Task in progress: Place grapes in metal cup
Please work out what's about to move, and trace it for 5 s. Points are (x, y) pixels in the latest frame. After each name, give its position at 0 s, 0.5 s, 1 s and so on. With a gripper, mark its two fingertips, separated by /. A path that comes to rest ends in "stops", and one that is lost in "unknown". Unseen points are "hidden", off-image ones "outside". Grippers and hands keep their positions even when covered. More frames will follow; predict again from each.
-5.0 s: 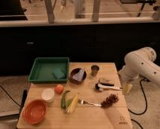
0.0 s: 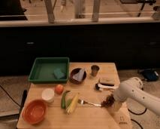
bunch of dark red grapes: (109, 101) (109, 98) (108, 96) (107, 94) (107, 91) (106, 89) (106, 86) (105, 84) (104, 81) (104, 79) (103, 77)
robot's right gripper: (115, 110)/(111, 92) (115, 110)/(111, 93) (115, 106)/(113, 97) (115, 100)/(115, 99) (117, 95)/(117, 94) (114, 87)/(114, 86) (111, 81)/(111, 80) (110, 78)/(110, 76) (109, 75)/(109, 74) (107, 74)/(107, 73) (106, 73)/(105, 72)

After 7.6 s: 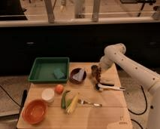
bunch of dark red grapes: (98, 74) (98, 74) (97, 73) (98, 70) (98, 68) (98, 65) (98, 63) (97, 62) (96, 61) (95, 61) (95, 63)
robot's right gripper: (100, 71)/(100, 70) (100, 70)/(99, 69) (99, 69)/(98, 68) (99, 67)/(98, 66) (99, 65)/(99, 64) (100, 62)/(99, 61) (100, 60)/(99, 59) (99, 58)/(98, 57) (98, 57)/(97, 56) (99, 60)/(95, 56) (101, 63)/(92, 52)

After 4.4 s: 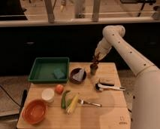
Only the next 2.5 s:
bunch of dark red grapes: (95, 61) (95, 62) (95, 66) stops
robot's right gripper: (98, 59)/(96, 56) (101, 63)/(93, 53) (101, 64)/(92, 52) stops

